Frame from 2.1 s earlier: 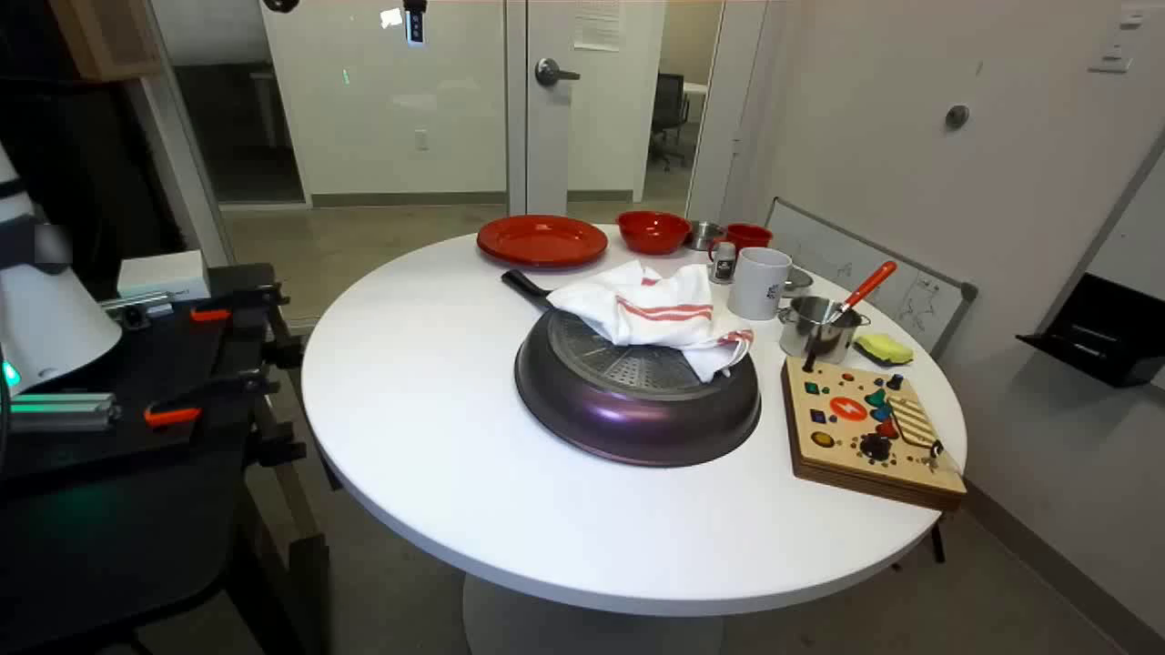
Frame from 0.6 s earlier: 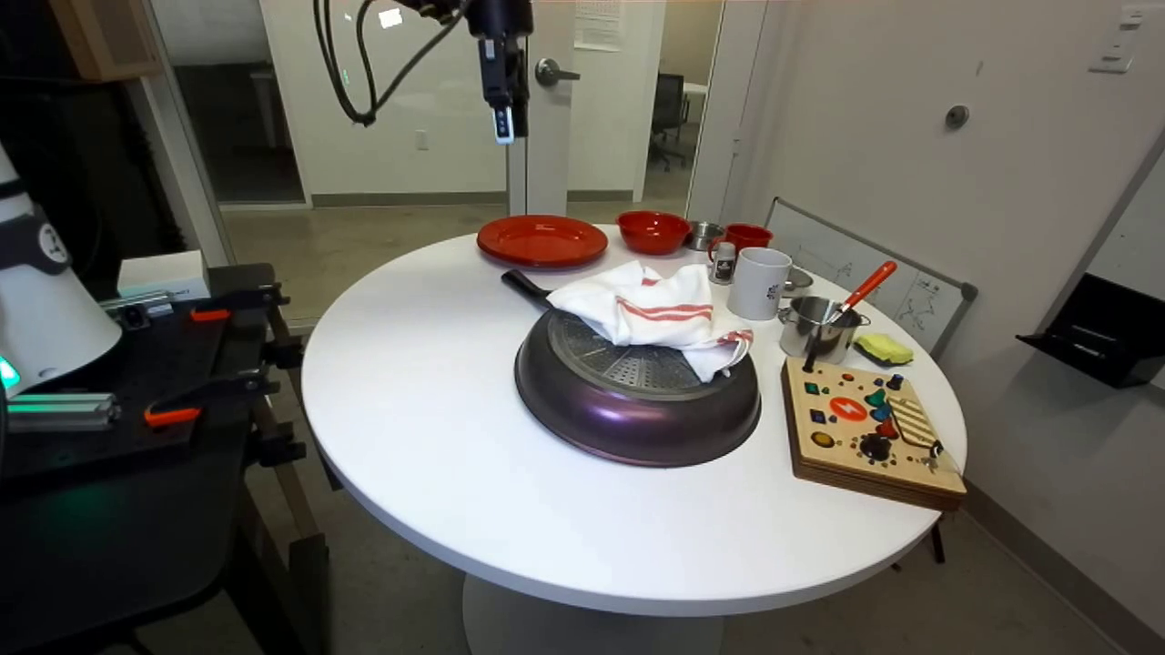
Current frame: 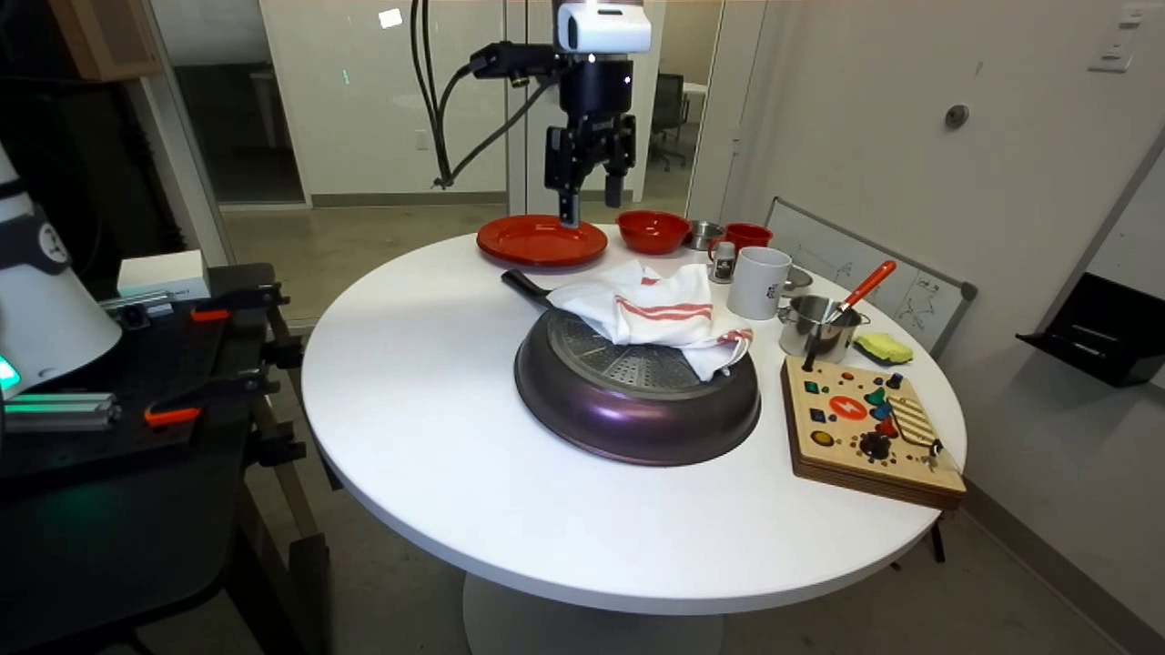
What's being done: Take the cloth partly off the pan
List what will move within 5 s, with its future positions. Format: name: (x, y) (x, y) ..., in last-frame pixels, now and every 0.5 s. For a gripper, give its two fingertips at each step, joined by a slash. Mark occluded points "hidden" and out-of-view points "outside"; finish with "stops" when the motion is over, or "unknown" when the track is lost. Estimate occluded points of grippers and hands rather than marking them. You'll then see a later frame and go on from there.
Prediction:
gripper: (573, 227)/(612, 209) (566, 241)/(598, 221) (567, 276)/(597, 262) (590, 297)/(626, 282) (592, 303)/(628, 292) (602, 304)/(614, 301) (603, 307)/(604, 307) (613, 269)/(636, 264) (589, 249)/(641, 244) (602, 279)/(651, 269) (604, 299)/(652, 290)

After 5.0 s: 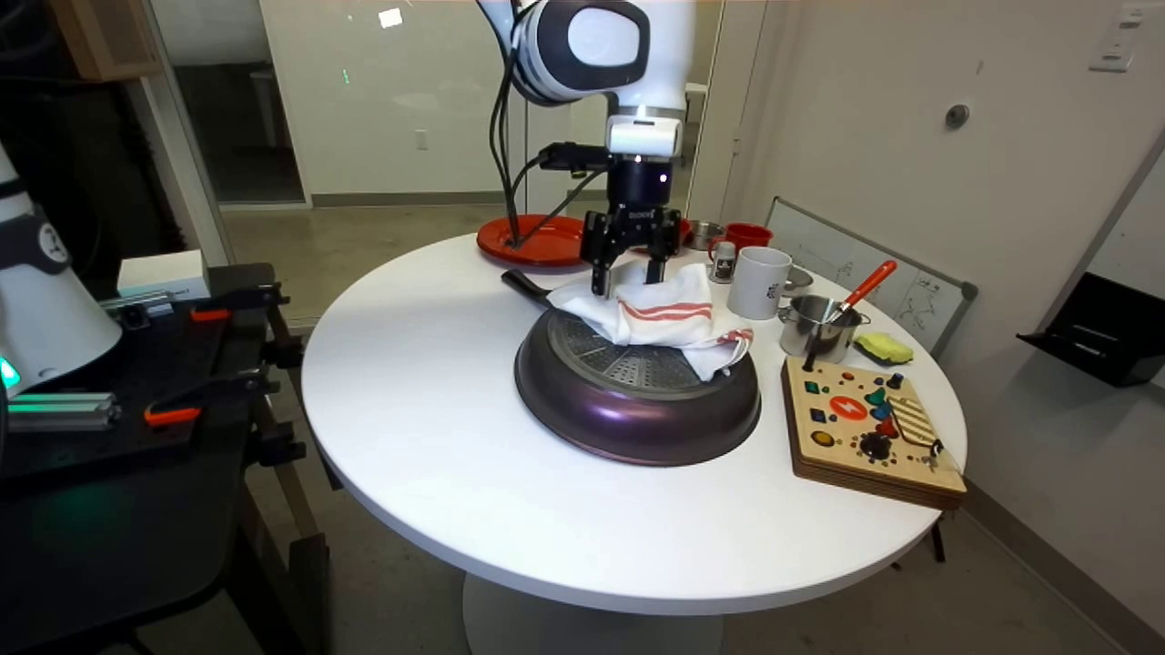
white cloth with red stripes: (653, 313) (655, 314) (658, 312) (660, 305) (655, 304) (651, 309) (651, 324) (644, 342) (615, 340) (590, 338) (572, 338)
gripper: (604, 299)/(652, 290) (619, 311)/(645, 306) (639, 299)/(642, 298) (645, 278)/(648, 278) (642, 264)/(648, 264) (638, 265)/(641, 265) (648, 287)/(651, 287) (611, 317)/(615, 319) (514, 306)/(518, 309) (452, 290)/(455, 294) (424, 294)/(427, 299)

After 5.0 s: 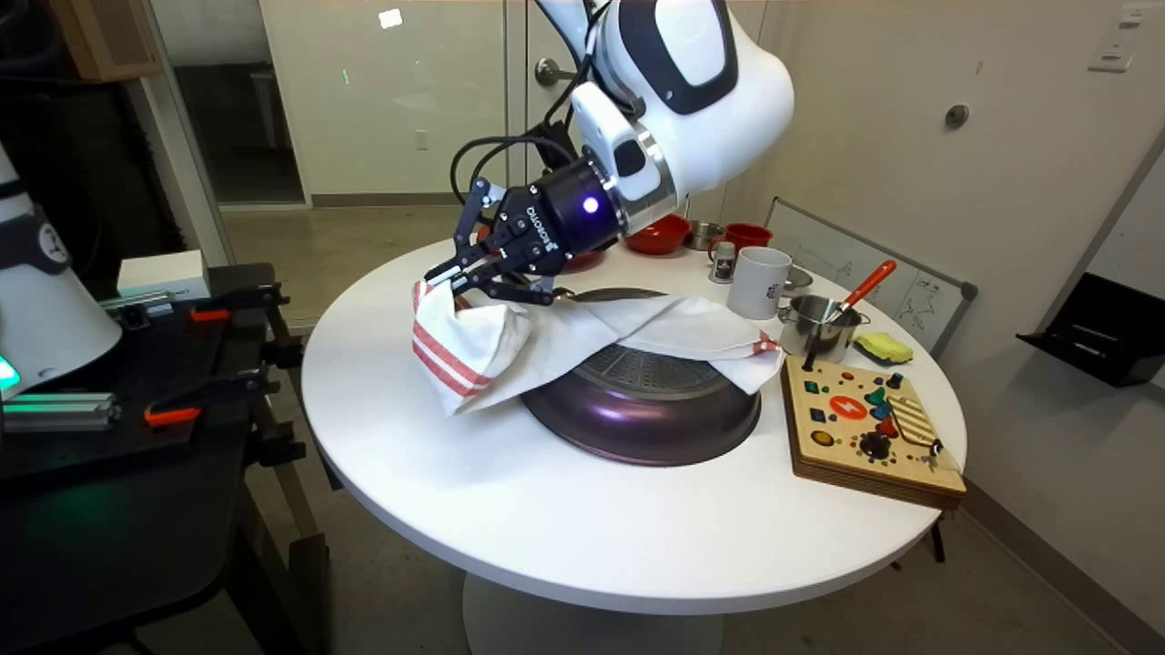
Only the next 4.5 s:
white cloth with red stripes: (572, 338) (548, 326) (532, 328) (536, 345) stops
gripper: (424, 294)/(427, 299) (394, 249)/(397, 253) (364, 264)/(367, 268) (368, 311)/(372, 314) (378, 272)/(412, 294) (411, 206)/(485, 239) (493, 193)/(567, 204) (569, 202)/(643, 193) (625, 224)/(696, 207) (649, 215)/(719, 200)

